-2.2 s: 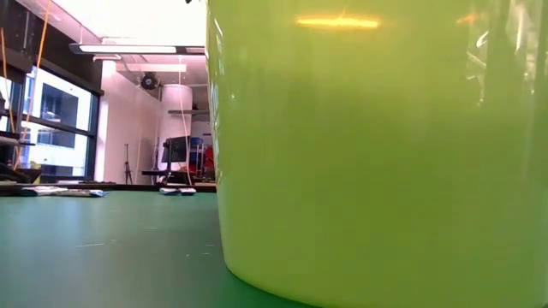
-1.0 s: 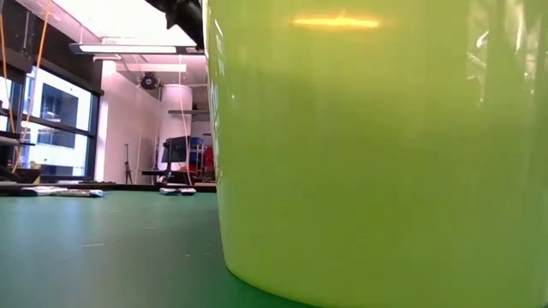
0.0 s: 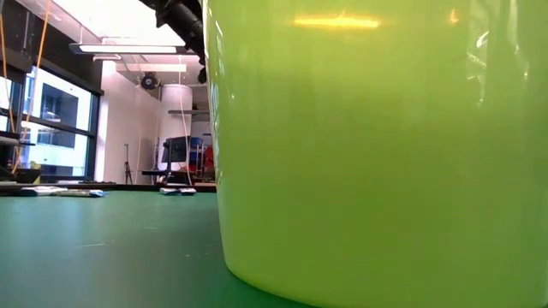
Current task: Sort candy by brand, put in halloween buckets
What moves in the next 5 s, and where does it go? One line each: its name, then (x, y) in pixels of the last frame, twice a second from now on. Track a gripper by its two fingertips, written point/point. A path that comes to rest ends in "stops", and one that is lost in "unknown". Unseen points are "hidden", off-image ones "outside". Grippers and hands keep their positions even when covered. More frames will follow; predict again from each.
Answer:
robot's left gripper: (241, 90)/(248, 80) (241, 90)/(248, 81) (222, 98)/(229, 90) (232, 107)/(240, 92) (238, 63)/(248, 42) (198, 68)/(210, 54) (120, 154)/(125, 152) (91, 186)/(78, 187) (91, 198)/(79, 200) (125, 149)/(125, 149) outside
robot's right gripper: (409, 195)/(422, 199) (412, 196)/(420, 199) (407, 177)/(407, 177) (361, 123)/(361, 123) (311, 118)/(311, 119) (298, 123)/(311, 134) (278, 77)/(292, 95) (282, 82)/(297, 100) (285, 86)/(301, 103) (296, 75)/(309, 89) (346, 71)/(357, 79)

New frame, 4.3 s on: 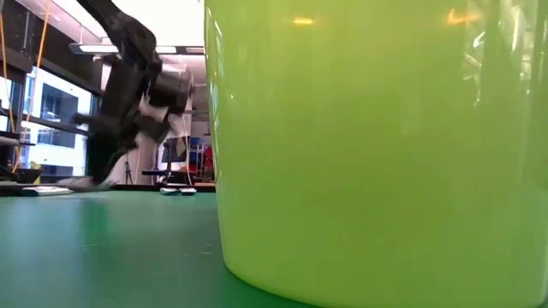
robot's left gripper: (93, 187)/(91, 187) (172, 58)/(172, 57) outside outside outside outside (227, 17)/outside (232, 30)/(241, 11) (224, 8)/outside outside (168, 25)/(168, 4)
robot's right gripper: (289, 89)/(304, 104) (325, 68)/(337, 78) (352, 71)/(361, 78) (349, 61)/(361, 72) (351, 48)/(364, 64) (400, 113)/(417, 117) (403, 183)/(410, 182) (410, 211)/(413, 207) (414, 203)/(414, 202) (374, 88)/(375, 89) outside

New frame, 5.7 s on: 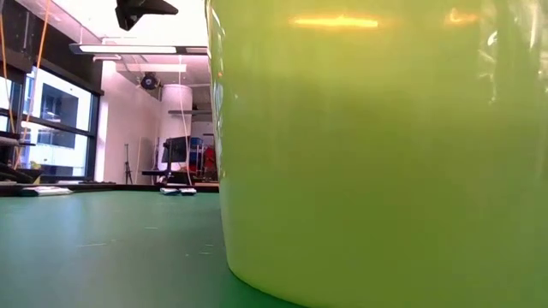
white wrapped candy bar: (46, 191) (46, 191) (46, 191) (46, 191) (46, 191) (50, 192) (104, 193) (123, 194) (124, 194) stops
robot's left gripper: (177, 13)/outside (156, 113)/(162, 111) (107, 150)/(111, 154) (84, 163)/(84, 163) (42, 183)/(42, 183) (47, 188)/(47, 188) (117, 190)/(117, 190) (130, 174)/(130, 174) (140, 169)/(143, 169) (135, 185)/(156, 184) (128, 197)/(150, 198)
robot's right gripper: outside/(357, 9) (454, 77)/(455, 85) (474, 158)/(478, 173) (452, 165)/(456, 183) (428, 164)/(436, 181) (392, 151)/(404, 170) (374, 143)/(388, 164) (374, 143)/(388, 164) (374, 143)/(388, 164) (373, 144)/(386, 164) (368, 145)/(383, 164)

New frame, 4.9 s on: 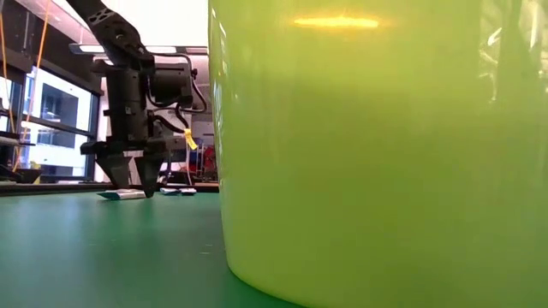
white wrapped candy bar: (123, 194) (138, 181) hidden hidden hidden hidden hidden hidden hidden hidden hidden
robot's left gripper: (127, 196)/(149, 196) (147, 181)/(149, 181) (203, 60)/(203, 60) outside outside outside (254, 43)/(258, 21) (244, 86)/(246, 67) (243, 85)/(245, 67) (246, 81)/(250, 61) (246, 87)/(252, 68)
robot's right gripper: (369, 145)/(384, 164) (368, 145)/(382, 164) (328, 65)/(337, 95) outside/(355, 26) outside/(388, 31) outside/(391, 31) (378, 115)/(394, 134) (419, 188)/(435, 187) (450, 214)/(456, 208) (454, 212)/(455, 211) (481, 178)/(481, 178)

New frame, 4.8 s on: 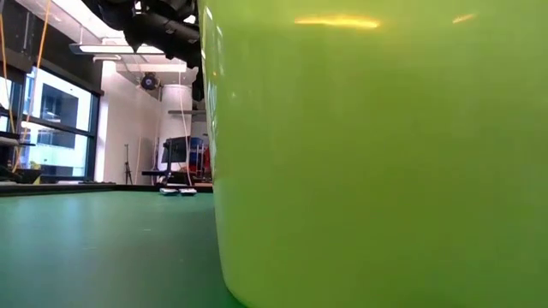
green plastic bucket: (382, 151) (384, 151) (384, 151) (384, 151) (388, 147) (408, 136) (421, 148) stops
blue and white candy bar: (169, 192) (169, 192) (169, 192) (169, 192) (169, 192) (169, 192) (169, 192) (169, 192) (165, 192) (161, 192) (174, 140)
robot's left gripper: (247, 81)/(251, 61) (245, 88)/(252, 71) (252, 70)/(257, 44) (234, 63)/(237, 40) (225, 64)/(227, 41) (225, 74)/(231, 55) (217, 102)/(229, 89) (173, 166)/(190, 167) (163, 186)/(182, 185) (153, 196)/(173, 194) (176, 169)/(178, 168)
robot's right gripper: (465, 203)/(465, 203) (510, 138)/(510, 138) (413, 2)/(413, 2) outside outside outside/(472, 64) (519, 57)/(501, 83) (450, 101)/(462, 125) (425, 92)/(439, 121) stops

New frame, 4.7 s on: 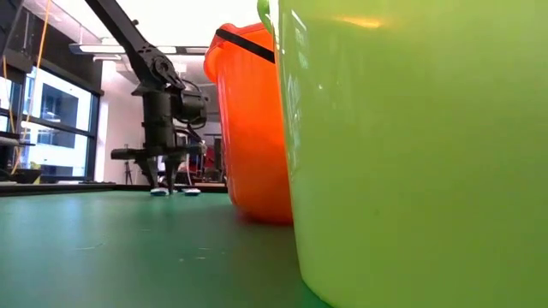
blue and white candy bar: (159, 192) (184, 106) (199, 55) hidden hidden hidden hidden hidden hidden hidden hidden
robot's left gripper: (158, 193)/(170, 192) (187, 132)/(188, 132) outside outside outside outside outside (237, 37)/(247, 20) (238, 55)/(247, 42) (221, 70)/(230, 62) (214, 68)/(223, 60)
robot's right gripper: (422, 93)/(436, 121) (422, 94)/(435, 121) (423, 91)/(428, 117) (376, 13)/(379, 56) (369, 9)/(375, 52) (365, 18)/(373, 58) (379, 107)/(403, 127) (388, 170)/(412, 176) (393, 197)/(418, 201) (384, 203)/(407, 205) (397, 199)/(398, 199)

